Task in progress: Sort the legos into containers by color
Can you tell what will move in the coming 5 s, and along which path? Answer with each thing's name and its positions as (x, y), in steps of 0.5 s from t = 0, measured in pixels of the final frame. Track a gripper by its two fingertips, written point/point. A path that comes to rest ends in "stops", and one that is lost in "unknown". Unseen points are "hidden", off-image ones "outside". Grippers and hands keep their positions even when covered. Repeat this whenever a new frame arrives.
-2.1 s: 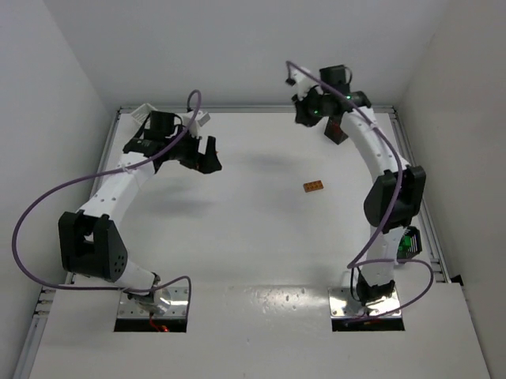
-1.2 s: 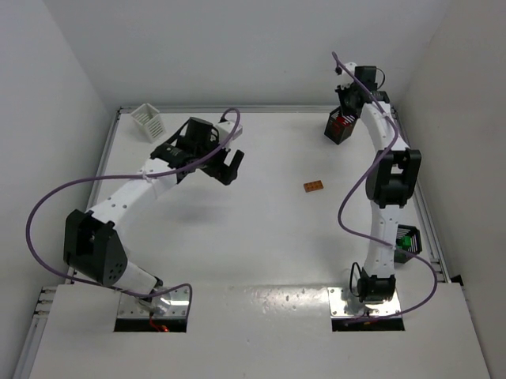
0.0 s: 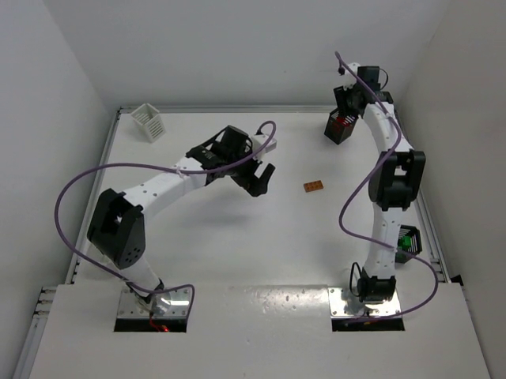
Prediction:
orange lego plate: (313, 186) (313, 186) (313, 186) (314, 186) (304, 178) (246, 155) (168, 138) hidden hidden hidden hidden
robot's left gripper: (249, 174)/(267, 191) (291, 184)/(304, 201) (301, 182)/(312, 196) (310, 181)/(320, 195) (308, 188)/(312, 195) (251, 126)/(258, 132) (133, 159)/(144, 163) (88, 226)/(99, 231) (84, 245)/(94, 251) (93, 247)/(103, 254) (99, 196)/(115, 206)
robot's right gripper: (342, 113)/(354, 109) (357, 122)/(382, 117) (359, 142)/(384, 139) (364, 139)/(389, 137) (364, 137)/(389, 136) (355, 120)/(377, 118) (329, 122)/(348, 117) (312, 125)/(329, 118) (303, 128)/(320, 119) stops

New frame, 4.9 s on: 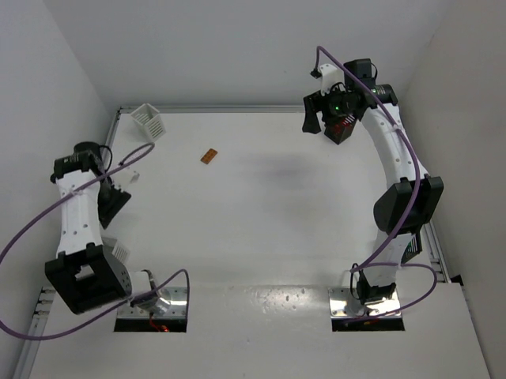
orange lego plate: (209, 156) (209, 156) (209, 156) (209, 156) (210, 157) (208, 163) (170, 175) (100, 188) hidden (109, 242) hidden
robot's left gripper: (91, 217)/(107, 227) (179, 161)/(191, 168) (209, 150)/(220, 155) (210, 147)/(221, 152) (210, 152)/(221, 157) (213, 152)/(219, 155) (187, 142)/(195, 144) (93, 180)/(104, 180) (98, 223)/(109, 224) (106, 238)/(116, 239) (98, 242)/(109, 243)
robot's right gripper: (304, 129)/(321, 120) (307, 129)/(325, 119) (313, 134)/(332, 124) (315, 134)/(334, 123) (315, 134)/(334, 123) (315, 133)/(334, 123) (312, 130)/(332, 119) (300, 129)/(318, 118) (293, 129)/(310, 117) stops

